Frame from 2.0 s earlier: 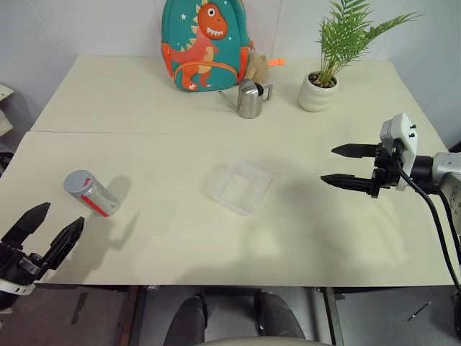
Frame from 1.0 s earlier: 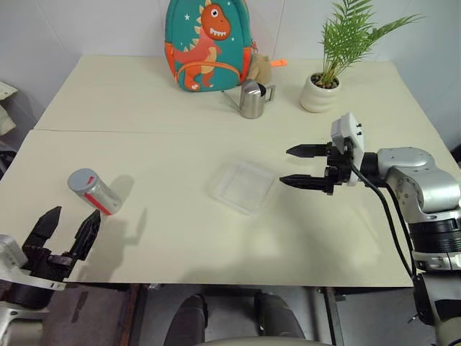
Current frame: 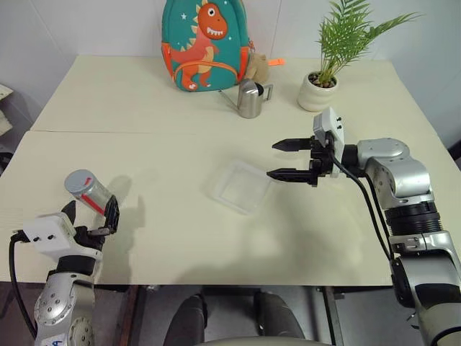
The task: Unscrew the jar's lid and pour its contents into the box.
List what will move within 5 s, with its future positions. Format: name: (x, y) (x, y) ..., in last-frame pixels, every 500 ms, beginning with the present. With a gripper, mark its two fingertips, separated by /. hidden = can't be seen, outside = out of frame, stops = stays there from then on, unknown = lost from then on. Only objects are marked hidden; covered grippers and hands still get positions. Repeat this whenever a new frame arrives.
silver jar with red stripe: (94, 195) (94, 195) (97, 193) (118, 183) (178, 160) (210, 158) (216, 155) (217, 156) (219, 162) (220, 174) (220, 177)
gray lid with red arrow: (79, 182) (80, 182) (85, 181) (109, 169) (172, 140) (206, 137) (213, 134) (214, 135) (217, 141) (220, 154) (219, 157)
left gripper: (75, 200)/(114, 195) (75, 192)/(112, 187) (80, 187)/(111, 181) (105, 173)/(133, 173) (172, 143)/(193, 154) (209, 141)/(223, 157) (215, 141)/(229, 157) (216, 141)/(229, 158) (219, 146)/(232, 166) (224, 156)/(234, 180) (223, 159)/(233, 184)
right gripper: (272, 146)/(267, 173) (271, 150)/(266, 177) (269, 149)/(263, 176) (261, 138)/(252, 167) (238, 114)/(218, 144) (221, 99)/(194, 128) (213, 106)/(187, 135) (211, 114)/(191, 138) (210, 124)/(196, 147) (207, 137)/(200, 165) (204, 141)/(200, 170)

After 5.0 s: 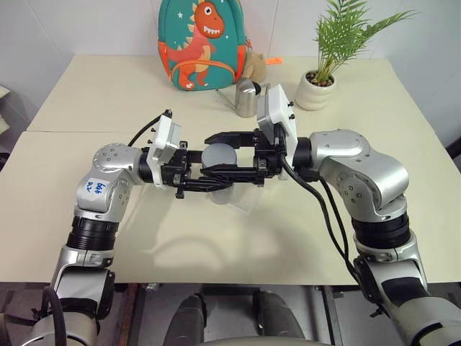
silver jar with red stripe: (220, 177) (219, 176) (217, 170) (215, 169) (211, 170) (204, 170) (205, 171) (210, 168) (213, 167) stops
gray lid with red arrow: (219, 157) (218, 157) (215, 151) (213, 150) (209, 150) (201, 151) (202, 152) (207, 147) (210, 146) stops
left gripper: (223, 159)/(233, 184) (223, 159)/(233, 184) (220, 153)/(230, 179) (219, 152)/(229, 178) (214, 151)/(225, 177) (206, 152)/(217, 177) (208, 154)/(218, 178) (212, 150)/(221, 175) (216, 149)/(225, 174) stops
right gripper: (204, 141)/(200, 170) (195, 141)/(189, 185) (188, 131)/(181, 174) (190, 127)/(181, 167) (203, 126)/(192, 166) (225, 126)/(212, 164) (233, 126)/(220, 164) (204, 120)/(190, 158) (190, 124)/(181, 159) (195, 120)/(182, 157) (212, 122)/(199, 159)

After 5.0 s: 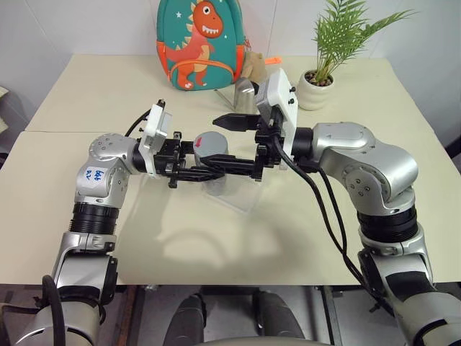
silver jar with red stripe: (213, 167) (213, 167) (213, 168) (213, 168) (214, 168) (214, 168) (215, 168) (215, 168) (213, 170) (212, 172) (192, 159)
gray lid with red arrow: (211, 146) (210, 146) (210, 147) (211, 147) (211, 147) (212, 147) (212, 147) (212, 147) (224, 133) (238, 117) (306, 167)
left gripper: (216, 149)/(225, 174) (216, 149)/(225, 174) (216, 150)/(225, 174) (216, 150)/(226, 175) (217, 150)/(226, 175) (217, 150)/(226, 175) (217, 150)/(227, 174) (217, 150)/(227, 174) (216, 152)/(226, 176) (216, 156)/(224, 180) (197, 143)/(206, 166)
right gripper: (212, 122)/(199, 159) (220, 123)/(207, 161) (231, 126)/(218, 163) (224, 122)/(210, 159) (202, 119)/(187, 156) (209, 123)/(195, 160) (214, 126)/(200, 161) (211, 130)/(200, 160) (223, 119)/(212, 146) (238, 103)/(226, 128) (303, 160)/(294, 170)

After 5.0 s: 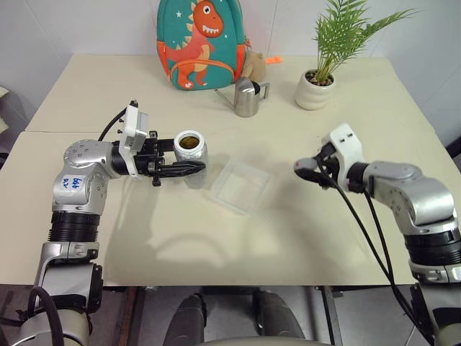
silver jar with red stripe: (192, 159) (197, 152) (208, 133) (220, 135) (229, 139) (240, 132) (245, 130) (260, 127) (250, 117) (212, 111) (177, 117)
gray lid with red arrow: (306, 167) (312, 183) (312, 183) (313, 183) (315, 183) stops
left gripper: (197, 143)/(206, 166) (201, 138)/(211, 160) (213, 117)/(221, 141) (227, 123)/(230, 147) (233, 127)/(243, 140) (245, 131)/(253, 142) (250, 133)/(256, 143) (266, 130)/(272, 140) (258, 115)/(264, 127) (214, 97)/(225, 114) (168, 103)/(192, 116)
right gripper: (303, 160)/(294, 170) (311, 177)/(300, 190) (320, 169)/(301, 190) (323, 167)/(305, 188) (322, 168)/(304, 189) (318, 167)/(299, 189) (313, 168)/(300, 195) (316, 164)/(301, 190) (320, 159)/(304, 187) (323, 157)/(308, 188) (321, 157)/(310, 190)

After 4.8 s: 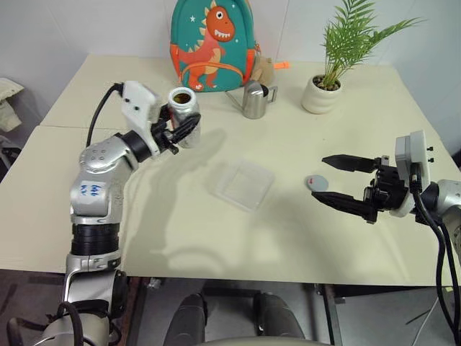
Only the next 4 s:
silver jar with red stripe: (184, 118) (166, 117) (209, 120) (251, 123) (242, 111) (211, 95) (186, 137) (180, 153) (178, 156)
brown capsule: hidden hidden hidden (244, 204) (252, 204) (254, 200) stops
left gripper: (176, 103)/(200, 115) (156, 102)/(181, 117) (207, 114)/(223, 126) (258, 127)/(266, 135) (244, 109)/(254, 122) (205, 81)/(221, 103) (176, 129)/(200, 137) (169, 141)/(201, 155) (162, 150)/(191, 167)
right gripper: (321, 159)/(311, 193) (321, 154)/(309, 186) (319, 155)/(305, 187) (317, 157)/(302, 188) (319, 154)/(304, 185) (323, 146)/(309, 179) (318, 144)/(307, 177) stops

